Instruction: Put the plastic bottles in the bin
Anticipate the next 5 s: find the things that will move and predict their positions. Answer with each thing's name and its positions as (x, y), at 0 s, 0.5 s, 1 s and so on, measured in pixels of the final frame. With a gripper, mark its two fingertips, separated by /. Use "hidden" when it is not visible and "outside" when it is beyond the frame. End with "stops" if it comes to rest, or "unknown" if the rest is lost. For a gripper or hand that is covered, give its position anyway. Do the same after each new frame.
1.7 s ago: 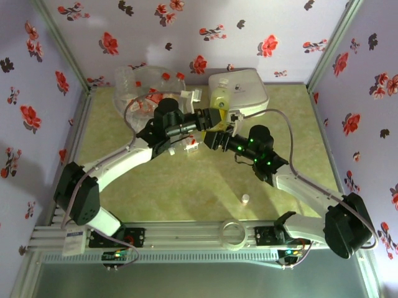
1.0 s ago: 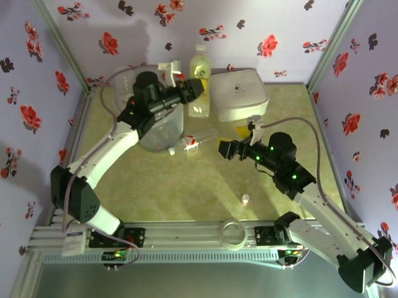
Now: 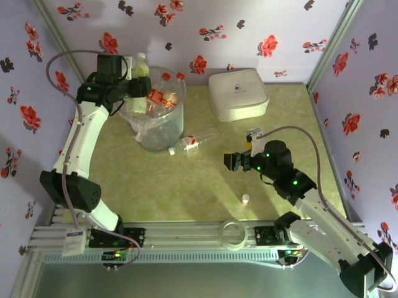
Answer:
yellow-green plastic bottle: (139, 86) (141, 90) (143, 93) stops
red-capped bottle with orange label: (170, 97) (171, 95) (173, 93) stops
robot's left gripper: (129, 85)/(147, 84) (132, 78)/(145, 78) (140, 97)/(148, 96) (130, 83)/(148, 83) (121, 76)/(133, 74) (123, 76)/(136, 73) (131, 74)/(153, 76) (198, 113)/(216, 131) (205, 133)/(219, 149) (196, 128)/(211, 141) (203, 136)/(213, 144)
robot's right gripper: (225, 152)/(244, 144) (223, 153)/(241, 145) (223, 153)/(242, 146) (222, 153)/(240, 147) (222, 154)/(240, 147) (222, 156)/(240, 149) (226, 145)/(246, 145) (252, 133)/(271, 143) (261, 141)/(280, 151) (260, 144)/(279, 154) (260, 144)/(279, 155)

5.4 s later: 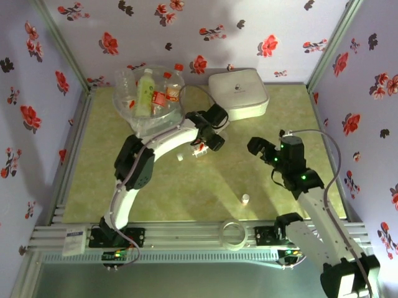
clear bottle with white cap: (203, 146) (208, 141) (214, 137) (213, 137) (214, 132) (220, 111) (194, 94) (165, 96) (159, 105) (157, 109) (154, 112)
clear ribbed plastic bottle: (127, 93) (127, 93) (127, 93) (127, 93) (127, 93) (127, 93) (127, 93) (127, 93) (128, 91) (131, 88) (133, 85)
robot's left gripper: (208, 137)/(217, 144) (210, 133)/(219, 140) (214, 130)/(223, 138) (214, 131)/(223, 139) (213, 125)/(225, 137) (179, 93)/(199, 104) (109, 102)/(129, 95) (112, 111)/(132, 103) (117, 111)/(135, 105) (117, 110)/(134, 104) (121, 109)/(137, 103)
robot's right gripper: (253, 141)/(270, 151) (234, 128)/(244, 137) (225, 122)/(235, 130) (224, 122)/(232, 128) (226, 118)/(232, 123) (237, 94)/(243, 99) (209, 73)/(216, 76) (169, 79)/(178, 77) (150, 85)/(160, 81) (144, 89)/(153, 85) (139, 102)/(152, 97)

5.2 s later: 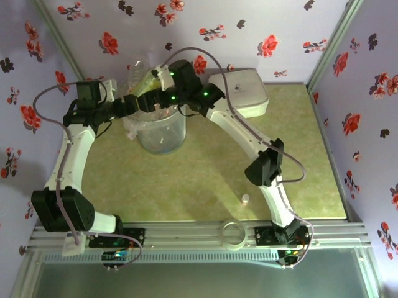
red-capped bottle with orange label: (174, 99) (174, 98) (174, 98) (172, 101) (173, 102) (172, 104) stops
robot's left gripper: (121, 108)/(137, 102) (114, 92)/(132, 87) (111, 71)/(130, 66) (138, 68)/(154, 65) (142, 72)/(158, 71) (133, 73)/(153, 72) (121, 89)/(142, 88) (95, 111)/(120, 105) (90, 160)/(112, 150) (102, 149)/(123, 143) (108, 141)/(130, 139)
robot's right gripper: (139, 102)/(157, 96) (163, 72)/(184, 65) (170, 73)/(184, 71) (165, 86)/(177, 84) (166, 84)/(186, 79) (178, 72)/(192, 70) (175, 77)/(191, 75) (232, 89)/(255, 90) (267, 150)/(290, 153) (269, 140)/(291, 144) (272, 137)/(293, 142)

